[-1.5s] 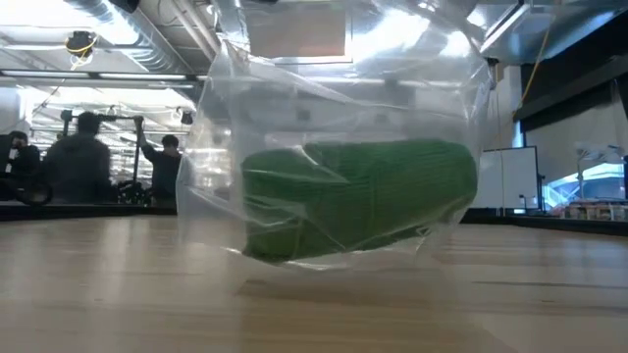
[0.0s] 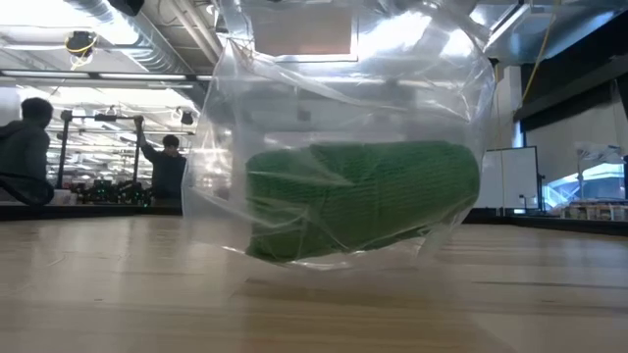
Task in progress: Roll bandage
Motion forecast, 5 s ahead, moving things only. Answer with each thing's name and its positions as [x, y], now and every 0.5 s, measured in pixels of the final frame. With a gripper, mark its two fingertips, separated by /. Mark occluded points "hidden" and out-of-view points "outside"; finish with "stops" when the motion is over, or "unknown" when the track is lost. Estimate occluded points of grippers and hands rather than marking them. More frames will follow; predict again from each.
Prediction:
clear zipper bag: [343, 132] [349, 132] [356, 132] [351, 134] [332, 109] [311, 56] [300, 29] [303, 42] [303, 50] [299, 47] [293, 45]
green bandage roll: [359, 199] [366, 197] [372, 195] [369, 195] [346, 160] [315, 96] [300, 63] [310, 79] [314, 88] [307, 85] [299, 83]
robot's right gripper: outside outside outside outside/[309, 12] [319, 30]/[319, 31] outside outside outside outside outside outside

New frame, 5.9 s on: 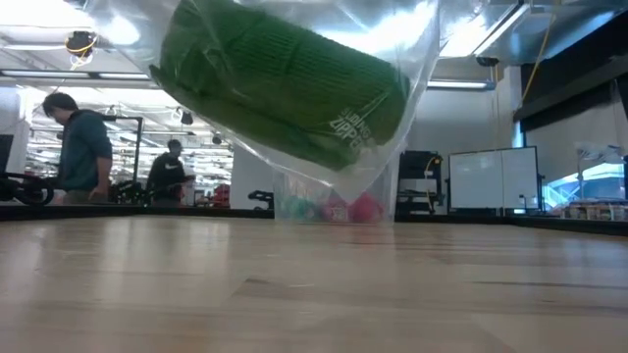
clear zipper bag: [280, 47] [276, 53] [257, 73] [251, 103] [284, 133] [289, 132] [294, 133] [304, 133] [360, 143] [368, 145] [360, 148]
green bandage roll: [283, 83] [269, 90] [216, 98] [196, 129] [257, 181] [264, 182] [267, 184] [262, 184] [335, 200] [347, 203] [339, 204]
robot's left gripper: outside outside outside outside outside outside [299, 0]/outside outside outside [313, 48]/[320, 28] [331, 42]/[332, 41]
robot's right gripper: outside outside outside outside outside outside outside outside/[293, 1] [336, 52]/[336, 57] [332, 41]/[331, 46] [333, 42]/[332, 47]

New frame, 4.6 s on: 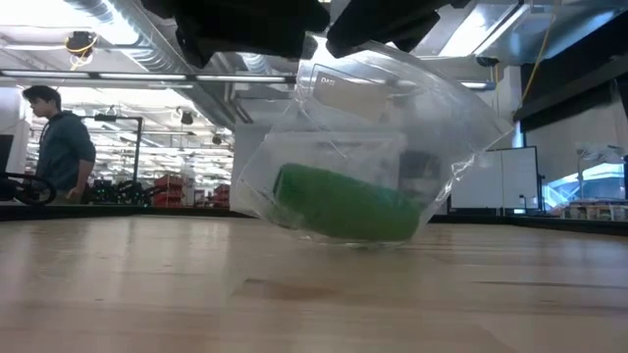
clear zipper bag: [367, 145] [358, 148] [367, 188] [374, 172] [378, 163] [378, 163] [368, 166] [357, 171] [356, 170] [359, 187] [363, 204]
green bandage roll: [345, 203] [337, 204] [335, 216] [349, 214] [357, 213] [355, 213] [352, 212] [345, 214] [341, 214] stops
robot's left gripper: [315, 50]/[323, 31] [335, 34]/[335, 34] outside [318, 47]/[318, 44] [333, 85]/[339, 68] [351, 81]/[356, 75] [326, 96]/[326, 96] [280, 117]/[280, 117] [302, 84]/[306, 82] [269, 4]/outside [275, 90]/[284, 89]
robot's right gripper: [332, 41]/[331, 46] [335, 42]/[334, 47] [408, 116]/[402, 116] [389, 88]/[385, 90] [377, 77]/[374, 80] [370, 72]/[367, 75] [365, 82]/[364, 86] [445, 133]/[441, 133] [463, 94]/[445, 99] [427, 30]/[412, 43] [378, 92]/[376, 97]

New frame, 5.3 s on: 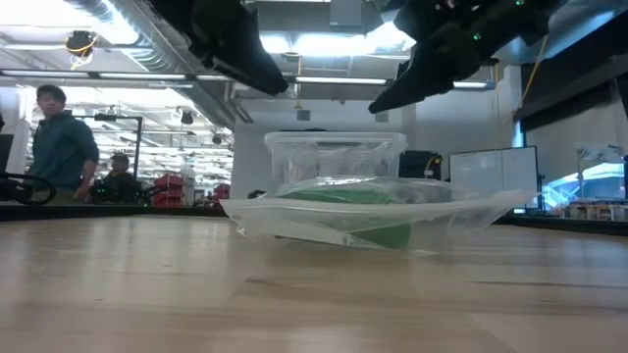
robot's left gripper: [278, 92]/[284, 91] [242, 86]/[248, 80] [236, 96]/[242, 87] [237, 95]/[243, 85] stops
robot's right gripper: [376, 99]/[371, 104] [360, 64]/[360, 72] [356, 61]/[359, 68] [344, 81]/[344, 81] [346, 132]/[345, 126] [352, 141]/[350, 134] [350, 140]/[349, 133] [348, 140]/[346, 133] stops

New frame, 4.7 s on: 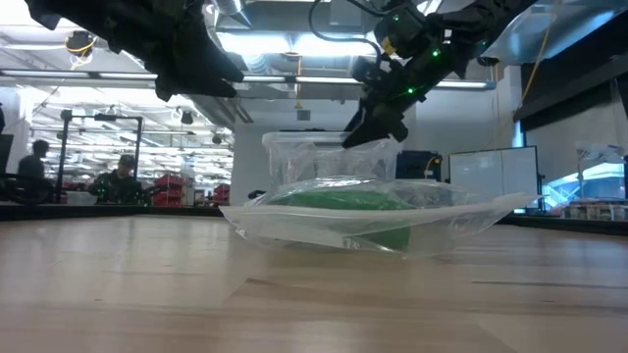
clear plastic lid with handle: [333, 140] [333, 137] [329, 125] [338, 111] [416, 90] [459, 155] [502, 220] [510, 233] stops
robot's left gripper: [236, 93]/[241, 81] [235, 93]/[241, 82] [235, 94]/[241, 82] [231, 101]/[237, 90] [232, 100]/[237, 90] [230, 96]/[233, 85] [228, 118]/[231, 107] [243, 114]/[246, 99] [238, 126]/[233, 114] [241, 121]/[235, 111] [263, 163]/[259, 160]
robot's right gripper: [345, 140]/[344, 132] [347, 132]/[347, 128] [341, 114]/[342, 112] [336, 98]/[337, 94] [438, 49]/[433, 51] [537, 100]/[526, 103] [562, 185]/[541, 183] [603, 156]/[535, 155] [584, 191]/[491, 161] [587, 217]/[494, 179] [594, 251]/[502, 210]

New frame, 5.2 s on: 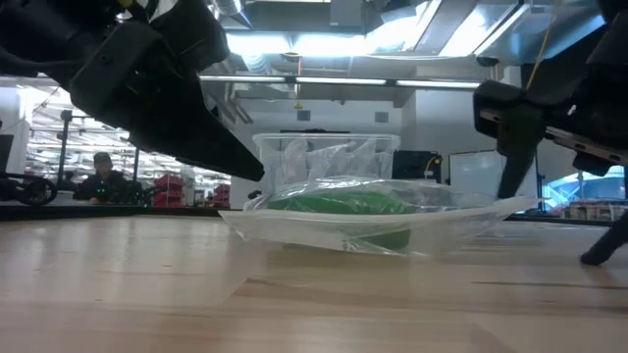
clear zipper bag: [365, 215] [363, 215] [338, 201] [332, 170] [357, 105] [375, 50] [378, 80] [366, 132] [357, 171] [357, 164] [363, 172]
green bandage roll: [341, 220] [341, 220] [331, 221] [338, 206] [361, 128] [371, 74] [375, 104] [368, 155] [361, 193] [364, 177] [367, 192]
robot's left gripper: [263, 176]/[261, 175] [270, 178]/[270, 177] [268, 180]/[270, 177] [260, 119]/[263, 103] [220, 97]/[221, 82] [238, 95]/[242, 89] [236, 99]/[237, 98] [233, 103]/[234, 103] [230, 106]/[231, 106] stops
robot's right gripper: [581, 260]/[493, 216] [480, 240]/[416, 184] [427, 202]/[400, 175] [387, 160]/[386, 160] [358, 51]/[358, 51] [376, 4]/[377, 4] [385, 27]/[385, 27] [371, 85]/[371, 85] [366, 115]/[366, 115] [363, 96]/[373, 92] [365, 112]/[377, 114]

